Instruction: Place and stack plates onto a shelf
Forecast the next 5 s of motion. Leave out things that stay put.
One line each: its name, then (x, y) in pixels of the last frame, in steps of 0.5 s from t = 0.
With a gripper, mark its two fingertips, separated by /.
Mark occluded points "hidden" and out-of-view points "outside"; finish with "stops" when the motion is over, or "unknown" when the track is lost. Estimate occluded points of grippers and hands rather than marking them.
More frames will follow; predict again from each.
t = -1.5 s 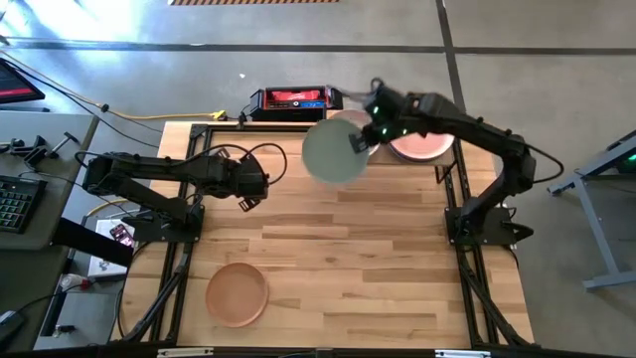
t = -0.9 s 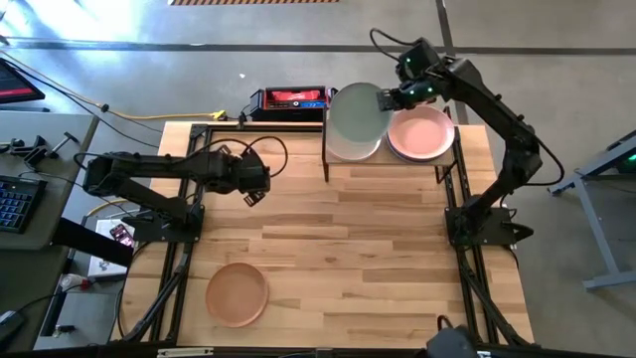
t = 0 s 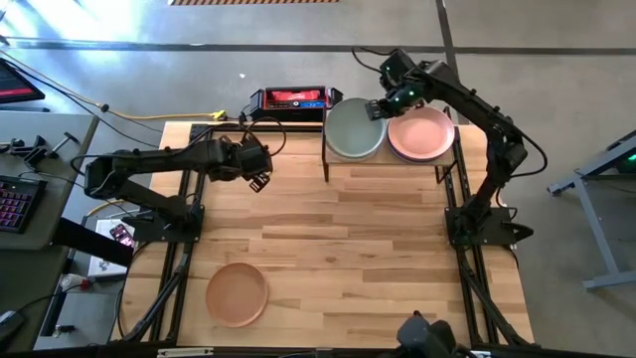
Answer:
robot's right gripper: (380, 116)/(380, 116) (379, 122)/(379, 122) (377, 118)/(377, 118) (371, 118)/(376, 116) (377, 123)/(383, 120) (373, 141)/(378, 138) (373, 145)/(379, 142) (371, 151)/(377, 147) (369, 151)/(374, 147) (375, 145)/(380, 141) (376, 144)/(381, 140)

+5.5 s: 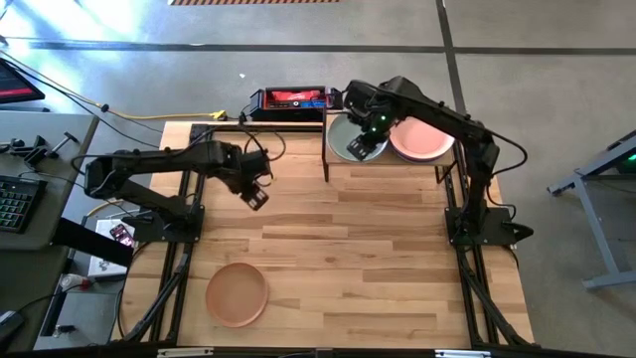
terracotta plate: (237, 294) (237, 294) (237, 294) (237, 294) (237, 294) (237, 296) (251, 275) (268, 249) (279, 220) (283, 190) (283, 173)
robot's left gripper: (247, 189)/(253, 194) (240, 215)/(243, 222) (231, 243)/(233, 250) (231, 255)/(233, 262) (230, 261)/(232, 269) (231, 265)/(232, 268) (240, 264)/(240, 265) (256, 229)/(256, 229) (264, 194)/(264, 194) (262, 168)/(262, 168) (257, 156)/(257, 156)
robot's right gripper: (365, 150)/(369, 146) (355, 179)/(359, 174) (354, 216)/(358, 210) (357, 234)/(361, 227) (357, 235)/(361, 228) (356, 233)/(360, 226) (355, 225)/(359, 218) (353, 210)/(357, 203) (346, 179)/(350, 173) (340, 126)/(344, 120) (338, 111)/(344, 104)

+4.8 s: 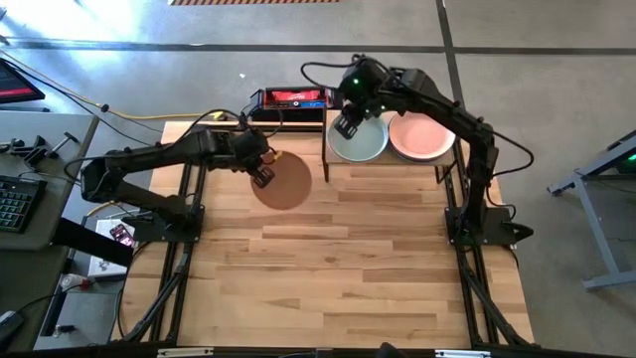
terracotta plate: (281, 180) (285, 163) (290, 172) (299, 180) (302, 174) (305, 172) (307, 173) (311, 166) (322, 146) (343, 112) (355, 103)
robot's left gripper: (259, 161)/(259, 161) (259, 152)/(259, 152) (264, 159)/(264, 159) (274, 164)/(274, 164) (277, 157)/(277, 157) (279, 156)/(279, 156) (278, 156)/(281, 158) (278, 150)/(283, 154) (271, 137)/(276, 142) (269, 135)/(274, 140) (265, 130)/(271, 135)
robot's right gripper: (343, 114)/(347, 108) (329, 117)/(335, 109) (320, 137)/(326, 130) (320, 156)/(326, 150) (321, 160)/(327, 153) (324, 156)/(325, 156) (325, 154)/(325, 154) (329, 148)/(329, 148) (342, 128)/(342, 128) (364, 95)/(364, 95) (378, 89)/(378, 89)

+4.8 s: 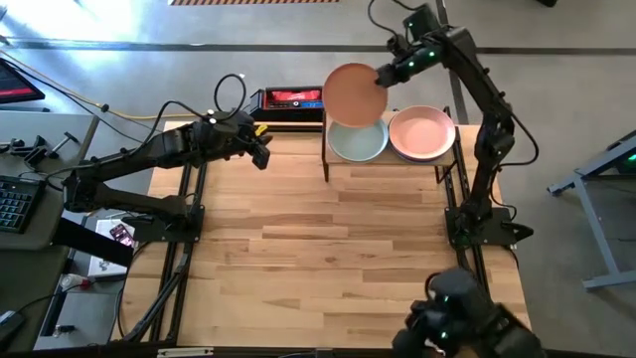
terracotta plate: (355, 95) (356, 113) (358, 128) stops
robot's left gripper: (266, 132)/(272, 137) (264, 129)/(270, 134) (264, 129)/(270, 134) (264, 129)/(270, 134) (264, 129)/(270, 133) (263, 128)/(269, 133) (263, 128)/(269, 133) (263, 128)/(269, 133) (263, 128)/(269, 133) (263, 129)/(269, 133) (258, 122)/(264, 126)
robot's right gripper: (376, 83)/(376, 83) (378, 104)/(378, 104) (379, 117)/(379, 117) (379, 118)/(379, 118) (375, 117)/(376, 117) (376, 112)/(381, 110) (379, 117)/(384, 115) (377, 125)/(382, 122) (381, 120)/(386, 118) (360, 148)/(363, 145) (357, 170)/(360, 165)

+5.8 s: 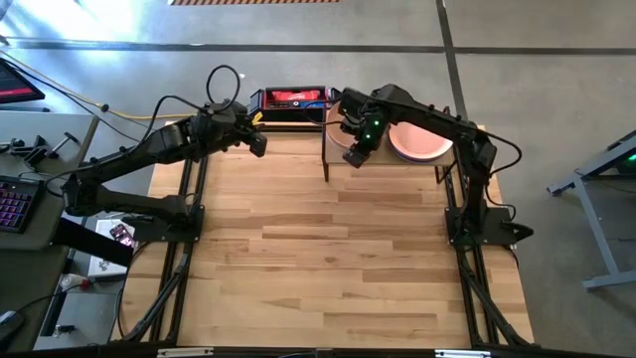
robot's left gripper: (257, 120)/(263, 124) (257, 120)/(263, 125) (257, 121)/(263, 125) (257, 121)/(263, 125) (257, 121)/(263, 125) (256, 122)/(263, 126) (256, 122)/(263, 126) (256, 122)/(263, 126) (255, 124)/(261, 129) (240, 124)/(246, 128) (227, 135)/(232, 139)
robot's right gripper: (357, 160)/(361, 155) (352, 145)/(356, 141) (352, 149)/(356, 145) (354, 157)/(358, 152) (370, 144)/(374, 140) (394, 163)/(400, 160) (409, 167)/(415, 164) (412, 158)/(418, 155) (406, 161)/(412, 158) (401, 135)/(406, 130) (401, 144)/(403, 139)

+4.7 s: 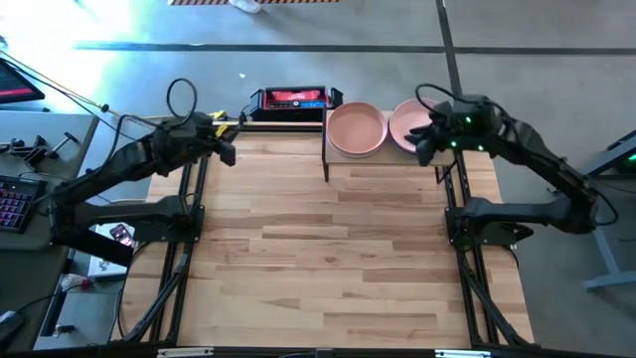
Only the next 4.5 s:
robot's left gripper: (232, 128)/(238, 131) (228, 141)/(233, 145) (243, 162)/(246, 167) (250, 171)/(252, 177) (250, 173)/(253, 179) stops
robot's right gripper: (405, 136)/(409, 132) (395, 150)/(397, 145) (386, 177)/(386, 172) (384, 191)/(384, 185) (383, 203)/(383, 197) (384, 211)/(384, 205) (386, 214)/(386, 208) stops

